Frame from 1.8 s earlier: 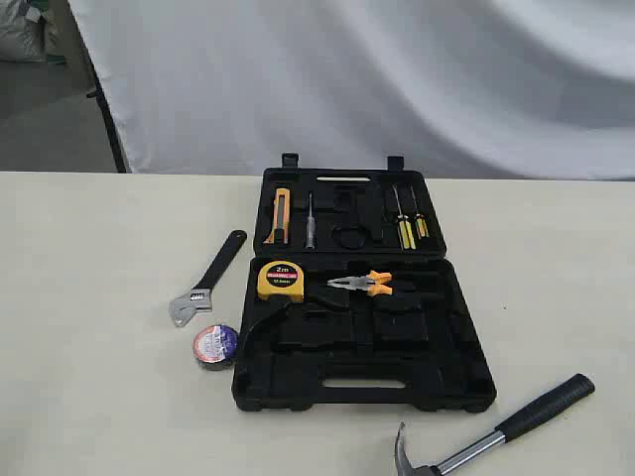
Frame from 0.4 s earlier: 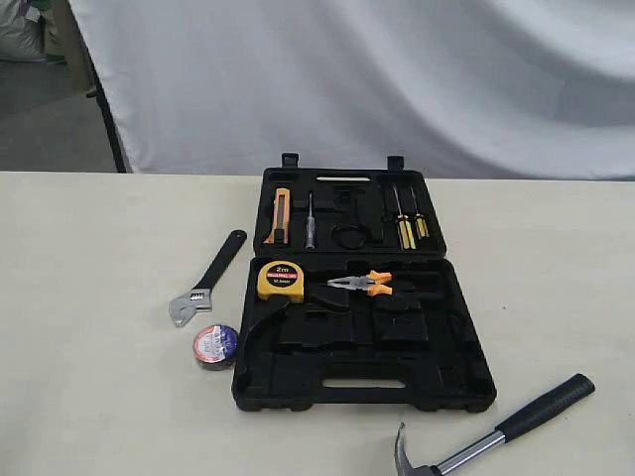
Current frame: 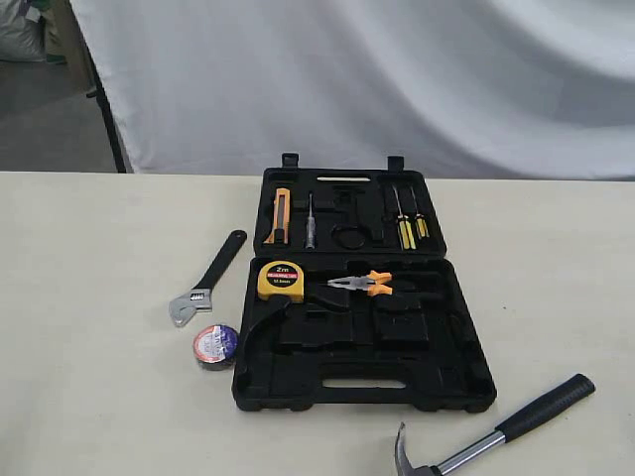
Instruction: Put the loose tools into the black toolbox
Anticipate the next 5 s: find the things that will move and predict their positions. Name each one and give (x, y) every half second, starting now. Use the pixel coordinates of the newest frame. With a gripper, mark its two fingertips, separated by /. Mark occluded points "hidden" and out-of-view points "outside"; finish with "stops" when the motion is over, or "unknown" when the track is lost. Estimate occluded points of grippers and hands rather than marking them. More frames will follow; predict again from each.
roll of electrical tape: (215, 346) (215, 346) (215, 346) (215, 346) (215, 346) (214, 344) (213, 343) (215, 350) (215, 356) (214, 360) (299, 239)
robot's right gripper: outside outside (603, 414)/(603, 414) (432, 426)/(432, 426) (208, 368)/(245, 346) (168, 364)/(210, 317) (194, 349)/(236, 312) (186, 372)/(229, 333) (187, 372)/(231, 332) (196, 381)/(233, 345) (280, 251)/(318, 227)

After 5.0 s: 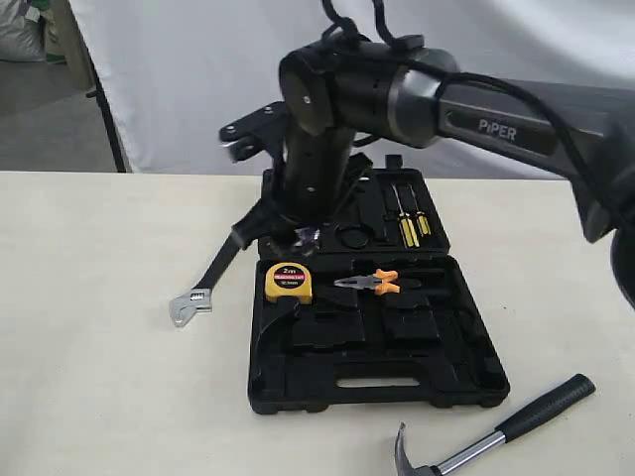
roll of electrical tape: (299, 239) (353, 234) stops
robot's right gripper: (280, 251)/(318, 227) (332, 231)/(367, 222) (333, 236)/(368, 227) (336, 236)/(371, 226) (327, 238)/(382, 223) (337, 202)/(370, 193) (354, 230)/(354, 230) (359, 229)/(359, 229) (360, 236)/(361, 236) (341, 225)/(390, 219) (301, 193)/(353, 186)

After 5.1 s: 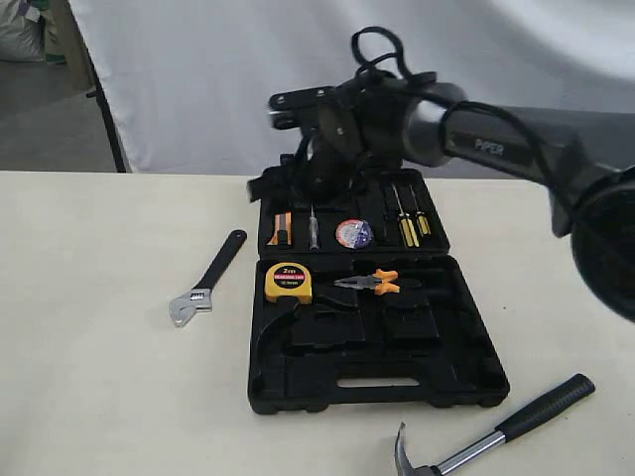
claw hammer: (493, 435) (493, 435) (493, 435) (493, 435) (493, 435) (493, 435) (485, 441) (462, 454) (451, 459) (447, 458) (430, 459)
robot's right gripper: (277, 209)/(328, 196) (208, 272)/(256, 237) (271, 281)/(317, 236) (351, 304)/(392, 242) outside/(474, 401) outside/(435, 408) outside/(434, 439) outside/(389, 456) outside/(347, 460) outside/(353, 429) outside/(358, 459)

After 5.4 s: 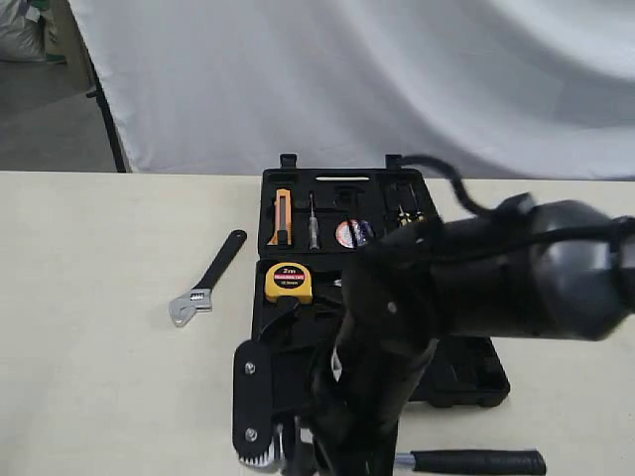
claw hammer: (417, 460) (396, 401) (375, 342) (365, 343) stops
robot's right gripper: outside/(329, 459) (340, 344)/(340, 323) (304, 346)/(305, 328) (294, 354)/(295, 335) (294, 354)/(295, 336) (286, 365)/(290, 313) (281, 302)/(281, 302) (293, 364)/(293, 364) (301, 346)/(301, 346) (326, 271)/(326, 271) (382, 401)/(382, 401)

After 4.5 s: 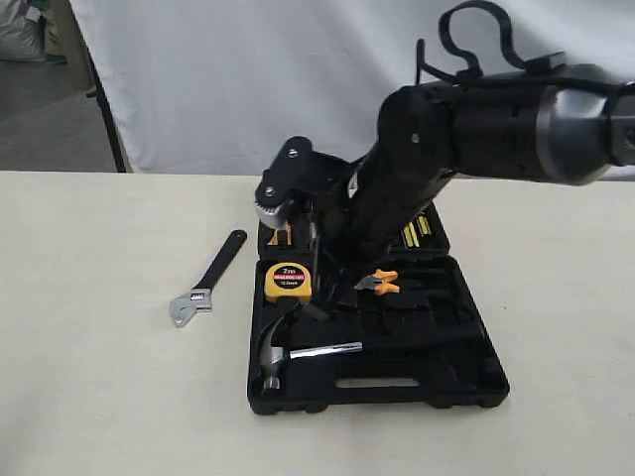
black toolbox: (372, 291) (372, 291) (373, 292) (372, 291) (373, 290) (376, 288) (378, 288) (378, 288) (380, 288) (377, 287) (352, 293)
claw hammer: (369, 346) (369, 346) (370, 347) (369, 349) (370, 350) (374, 348) (376, 347) (376, 347) (378, 348) (375, 346) (350, 353)
robot's right gripper: (326, 271)/(326, 271) (382, 401)/(382, 401) (374, 337)/(374, 337) (387, 363)/(387, 363) (389, 355)/(389, 355) (391, 327)/(391, 327) (390, 326)/(390, 326) (387, 328)/(387, 328) (387, 333)/(387, 333) (374, 336)/(374, 336) (340, 342)/(340, 342)

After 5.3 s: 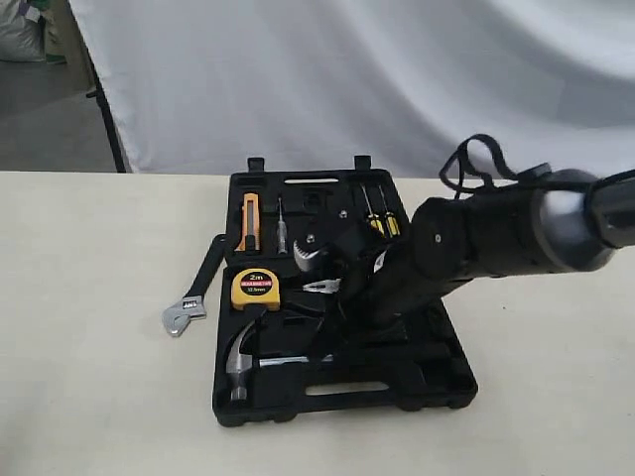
adjustable wrench: (196, 286) (196, 286) (196, 286) hidden (149, 349) (164, 306) stops
robot's right gripper: (338, 327)/(338, 327) (182, 286)/(194, 279) (147, 326)/(199, 294) (143, 339)/(196, 305) (103, 388)/(160, 345) (110, 296)/(159, 248) (124, 332)/(156, 278) (115, 312)/(122, 291) (128, 283)/(129, 281) (123, 307)/(128, 297) (109, 346)/(137, 287)

